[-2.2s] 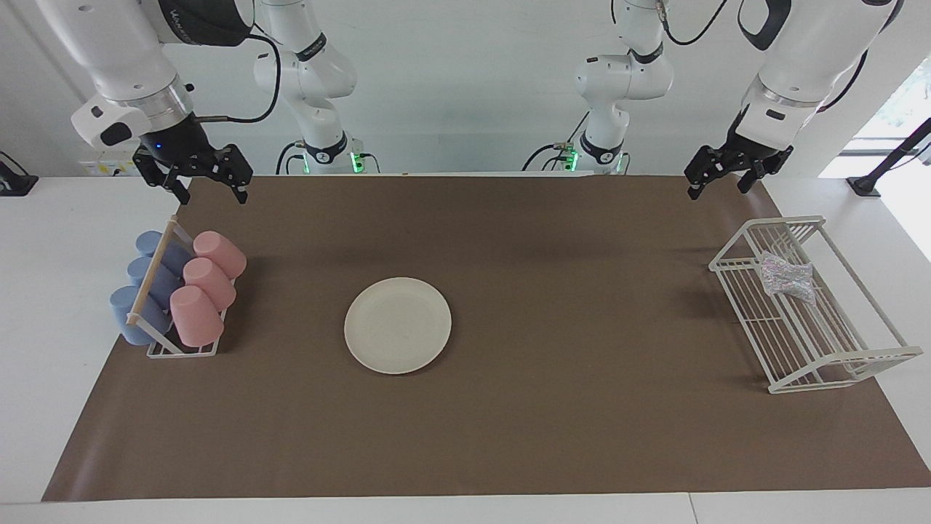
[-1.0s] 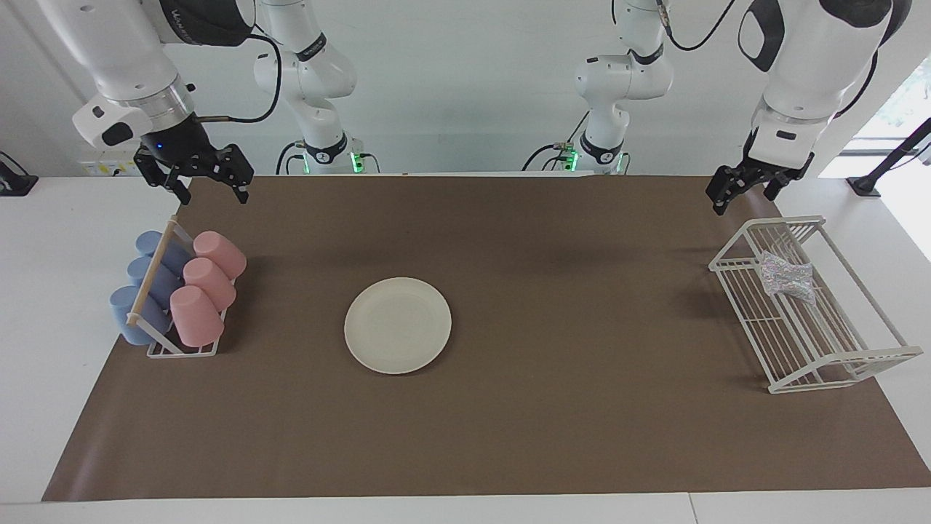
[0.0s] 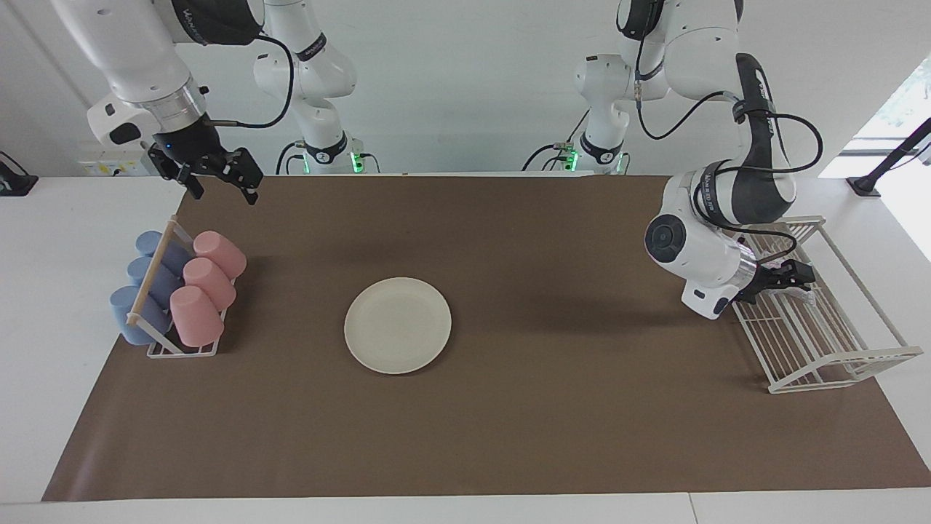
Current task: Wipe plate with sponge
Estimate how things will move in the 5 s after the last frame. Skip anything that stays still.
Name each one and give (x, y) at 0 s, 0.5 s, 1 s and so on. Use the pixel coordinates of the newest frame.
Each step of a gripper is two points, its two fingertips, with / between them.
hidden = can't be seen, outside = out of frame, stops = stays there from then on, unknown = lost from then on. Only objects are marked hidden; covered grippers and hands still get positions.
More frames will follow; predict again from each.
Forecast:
silver mesh sponge: (786, 277) (786, 277) (791, 278) (791, 278) hidden (676, 211) (605, 197) (542, 187) (519, 191) (515, 191) (512, 190)
robot's left gripper: (758, 299)/(808, 285) (762, 291)/(808, 273) (776, 286)/(795, 278) (782, 282)/(784, 281) (761, 249)/(764, 247) (688, 207)/(690, 206) (619, 198)/(621, 198) (552, 180)/(553, 181) (536, 186)/(536, 187) (531, 188)/(531, 189) (524, 185)/(524, 186)
robot's right gripper: (201, 196)/(252, 201) (213, 192)/(260, 203) (233, 182)/(271, 202) (267, 172)/(296, 199) (309, 162)/(328, 195) (357, 154)/(362, 190) (426, 151)/(426, 185) (450, 154)/(454, 186) (471, 160)/(482, 186) (494, 175)/(507, 199) (501, 178)/(514, 200)

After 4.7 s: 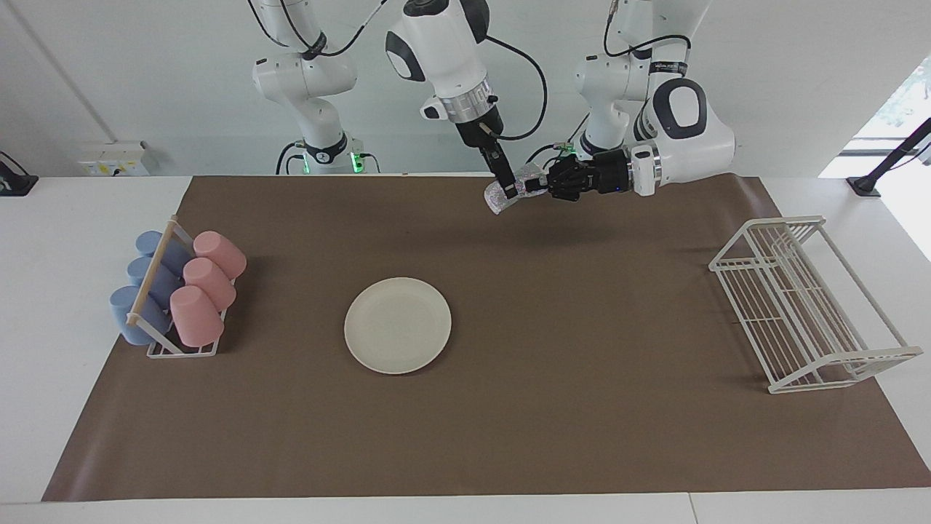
silver mesh sponge: (514, 191) (511, 189) (510, 191) (504, 199) (473, 241) (441, 283) (422, 310) (398, 321) (415, 318) (401, 324) (380, 333)
robot's left gripper: (529, 187)/(529, 189) (524, 184)/(524, 186) (524, 183)/(524, 184) (524, 176)/(525, 185) (530, 166)/(534, 190) (541, 174)/(550, 198) (571, 200)/(594, 214) (613, 216)/(646, 221) (635, 221)/(669, 224) stops
robot's right gripper: (499, 173)/(512, 197) (503, 187)/(511, 201) (508, 193)/(509, 196) (501, 199)/(503, 202) (445, 261)/(446, 264) (424, 299)/(426, 302) (419, 313)/(421, 315) (388, 326)/(390, 328) (412, 320)/(414, 323) (397, 329)/(399, 331) (376, 336)/(378, 339)

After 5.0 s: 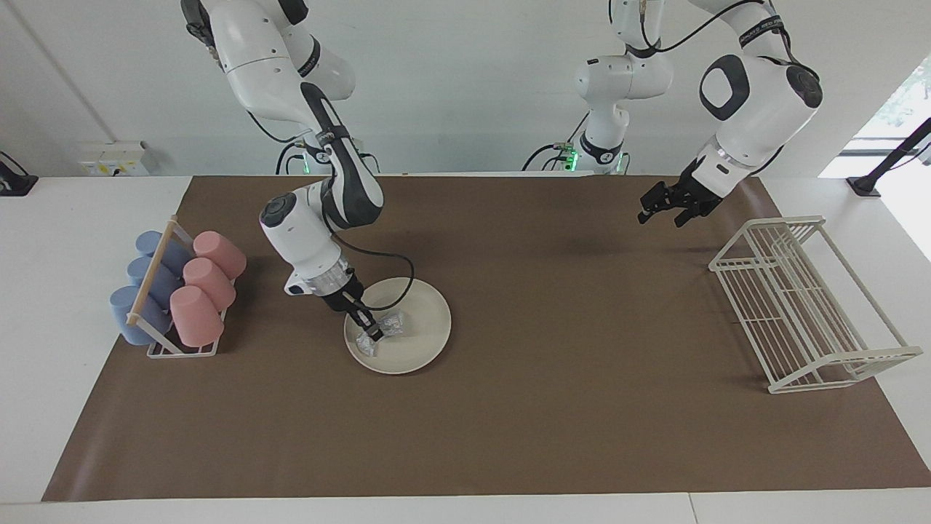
silver mesh sponge: (380, 333) (421, 317) (411, 302) (408, 227) (400, 171) (419, 165) stops
robot's left gripper: (642, 221)/(676, 224) (641, 221)/(675, 224) (642, 222)/(676, 224) (643, 225)/(677, 227) (624, 227)/(656, 228) (570, 205)/(586, 213) (510, 162)/(519, 181) (470, 138)/(478, 166) (443, 132)/(452, 160) (431, 135)/(441, 160) (431, 157)/(433, 161)
robot's right gripper: (377, 336)/(379, 338) (418, 321)/(419, 324) (406, 309)/(408, 312) (403, 238)/(405, 241) (398, 172)/(400, 176) (413, 168)/(415, 172) stops

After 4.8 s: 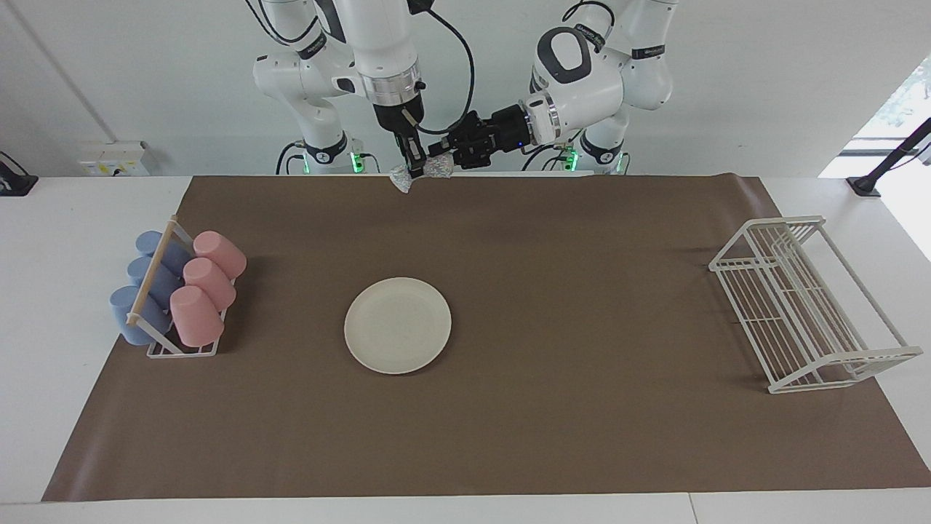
silver mesh sponge: (420, 170) (420, 173) (430, 185) (440, 198) (453, 194) (487, 192) (535, 208) (583, 223) (632, 239) (724, 237) (808, 238)
robot's left gripper: (431, 151)/(435, 163) (431, 158)/(432, 160) (432, 160)/(432, 162) (451, 183)/(452, 184) (465, 177)/(465, 179) (501, 178)/(501, 180) (531, 188)/(533, 190) (575, 208)/(577, 209) (641, 224)/(643, 224) (719, 223)/(723, 222) (811, 215)/(815, 214)
robot's right gripper: (415, 173)/(417, 176) (414, 173)/(416, 177) (394, 166)/(410, 187) (311, 172)/(344, 195) (257, 182)/(298, 196) (203, 188)/(253, 194) (178, 193)/(231, 194) stops

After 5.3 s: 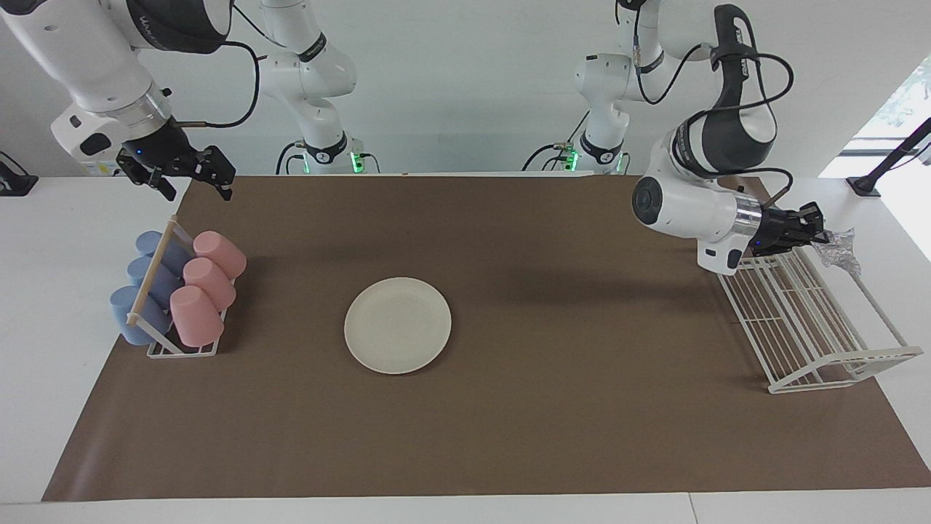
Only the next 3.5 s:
silver mesh sponge: (836, 250) (804, 271) (786, 274) stops
robot's left gripper: (823, 237)/(826, 236) (784, 264)/(786, 262) (771, 270)/(774, 267) (754, 284)/(786, 256) (757, 286)/(794, 256) (778, 243)/(834, 218) (709, 195)/(755, 185) (673, 199)/(718, 195)

